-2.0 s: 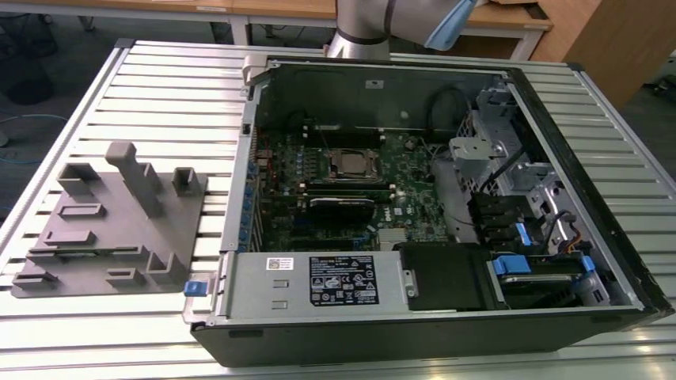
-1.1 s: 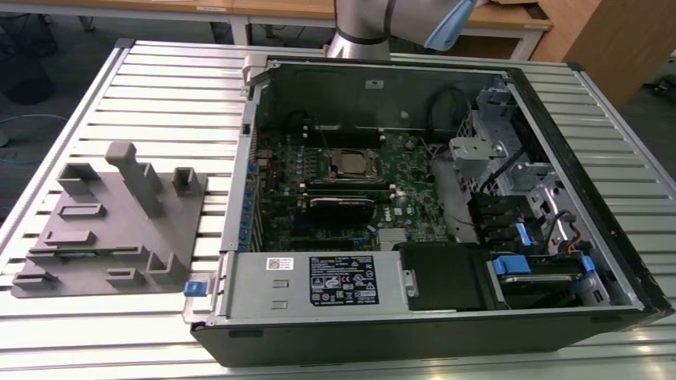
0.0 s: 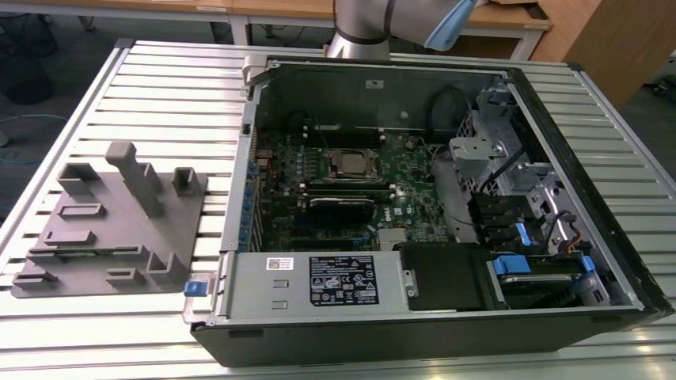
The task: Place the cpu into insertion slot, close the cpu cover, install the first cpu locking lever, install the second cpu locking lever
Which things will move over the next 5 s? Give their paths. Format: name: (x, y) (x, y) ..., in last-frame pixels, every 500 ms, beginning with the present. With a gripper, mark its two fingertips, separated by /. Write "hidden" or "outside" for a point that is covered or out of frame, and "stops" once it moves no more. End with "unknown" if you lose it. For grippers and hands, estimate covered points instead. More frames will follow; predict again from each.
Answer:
gripper: outside outside (395, 4)/(395, 4) (394, 12)/(394, 12) (393, 20)/(392, 20) (392, 23)/(392, 23) stops

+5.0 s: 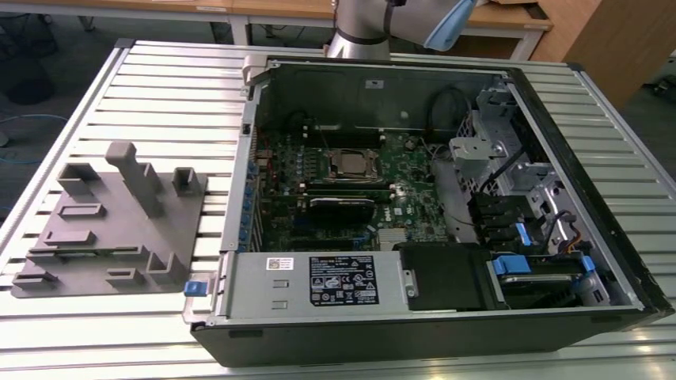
gripper: (391, 26)/(391, 26) (391, 28)/(390, 28) (390, 30)/(390, 30) (390, 31)/(390, 31) (389, 34)/(389, 34) (389, 36)/(389, 36) (389, 38)/(389, 38) (388, 41)/(388, 41) (388, 44)/(388, 44) (387, 57)/(386, 57) (386, 57)/(386, 57)

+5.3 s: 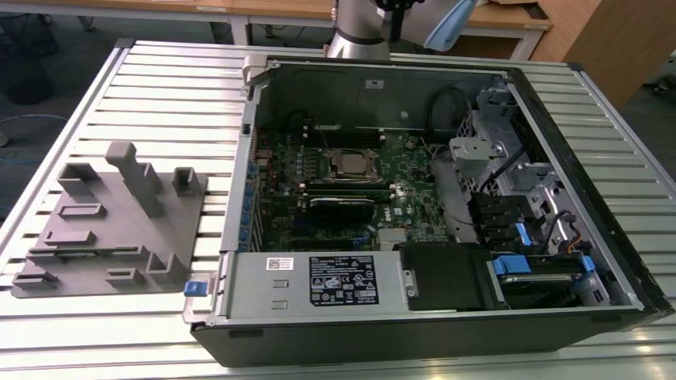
gripper: (386, 58)/(386, 58) (386, 61)/(386, 61) (386, 64)/(386, 64) (386, 68)/(386, 68) (386, 70)/(386, 70) (386, 72)/(386, 73) (386, 74)/(386, 74) (386, 76)/(385, 76) stops

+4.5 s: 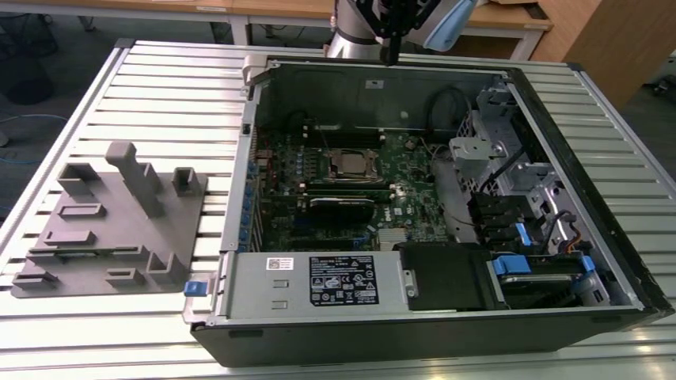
gripper: (385, 79)/(385, 79) (385, 80)/(385, 80) (384, 92)/(384, 92) (384, 92)/(384, 92) (384, 93)/(384, 93) (383, 95)/(383, 95) stops

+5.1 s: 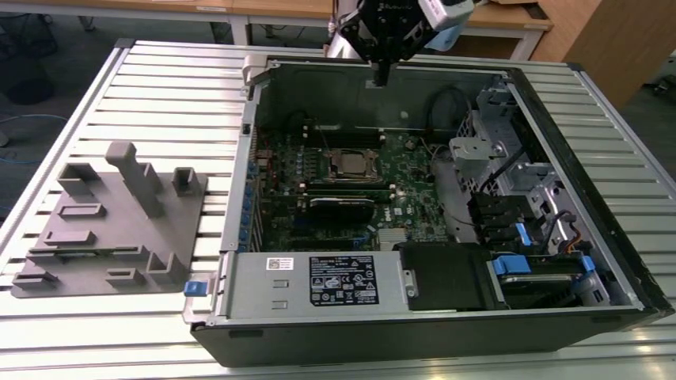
gripper: (378, 95)/(378, 95) (378, 98)/(378, 98) (378, 100)/(378, 100) (378, 100)/(378, 100) (378, 104)/(378, 104) (378, 110)/(378, 110) (377, 117)/(377, 117) (377, 120)/(377, 120) (377, 121)/(377, 121) (376, 123)/(376, 123) (373, 129)/(373, 129)

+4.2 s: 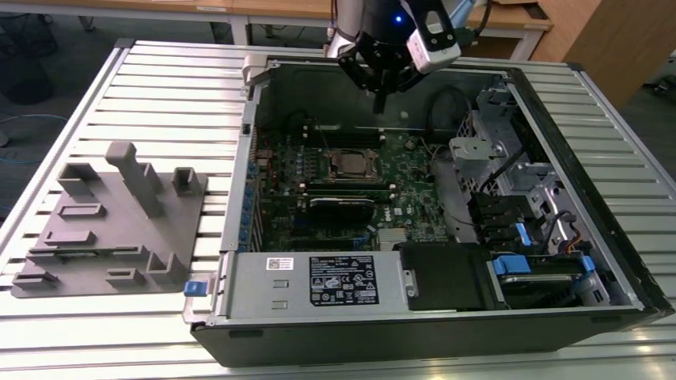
gripper: (377, 121)/(377, 121) (375, 126)/(375, 126) (371, 130)/(371, 130) (371, 131)/(371, 131) (371, 134)/(370, 134) (370, 138)/(370, 138) (368, 142)/(368, 142) (364, 144)/(364, 144) (361, 147)/(361, 147) stops

